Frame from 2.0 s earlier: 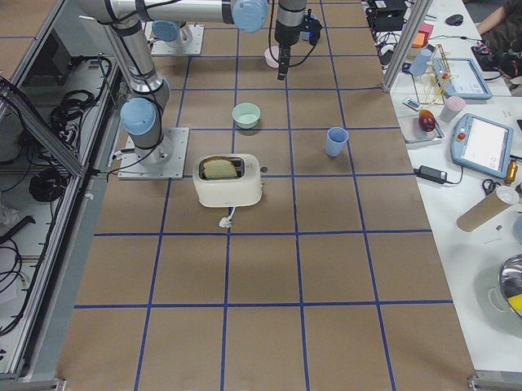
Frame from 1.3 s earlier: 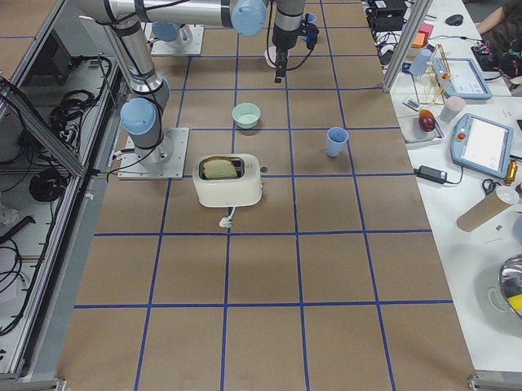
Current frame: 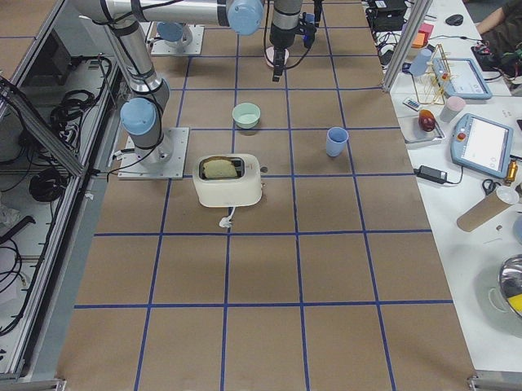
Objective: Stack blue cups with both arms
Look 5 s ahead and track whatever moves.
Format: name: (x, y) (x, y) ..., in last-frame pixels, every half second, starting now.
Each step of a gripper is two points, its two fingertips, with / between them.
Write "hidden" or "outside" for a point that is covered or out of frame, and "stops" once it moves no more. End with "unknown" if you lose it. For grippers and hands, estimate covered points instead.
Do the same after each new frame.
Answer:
blue cup: (336, 142) (336, 142) (336, 142) (336, 142) (336, 142) (336, 142) (336, 142) (334, 137) (329, 128) (325, 119) (316, 86)
blue cup: (308, 26) hidden hidden hidden (307, 64) (308, 74) (309, 78) (309, 78) hidden hidden hidden
robot's left gripper: (316, 15)/(316, 26) (309, 20)/(309, 30) (309, 28)/(309, 30) (313, 37)/(313, 38) (309, 64)/(309, 64) (310, 79)/(310, 79) (308, 70)/(311, 76) (292, 30)/(295, 42) (270, 4)/(270, 16) outside outside
robot's right gripper: (276, 64)/(275, 81) (276, 63)/(276, 80) (295, 77)/(295, 94) (332, 103)/(332, 121) (349, 124)/(349, 142) (344, 135)/(344, 152) (338, 137)/(337, 154) (336, 144)/(335, 153) (335, 141)/(334, 141) (327, 123)/(327, 123) (316, 84)/(316, 85)

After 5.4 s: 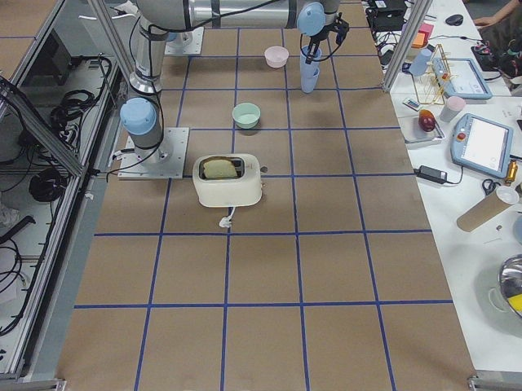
blue cup: (309, 61) (305, 53) (304, 50) (310, 53) (314, 57) (313, 59) (313, 62) (312, 66) (311, 70) stops
robot's right gripper: (308, 63)/(308, 64) (303, 51)/(303, 52) (299, 49)/(299, 49) (309, 53)/(308, 54) (313, 57)/(313, 58) (312, 60)/(312, 61) (311, 61)/(311, 62) (315, 55)/(312, 64) (321, 50)/(316, 66) (313, 52)/(311, 68) (306, 54)/(305, 70)

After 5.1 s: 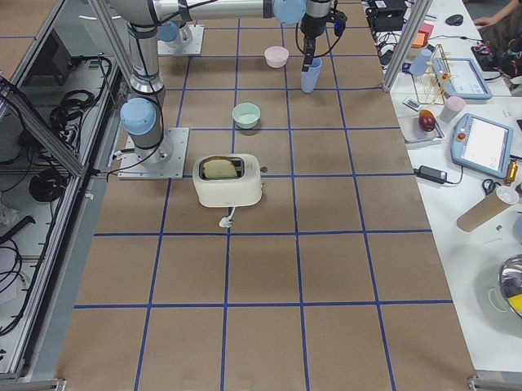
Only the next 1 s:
robot's right gripper: (305, 56)/(304, 71) (295, 58)/(294, 74) (291, 59)/(290, 74)

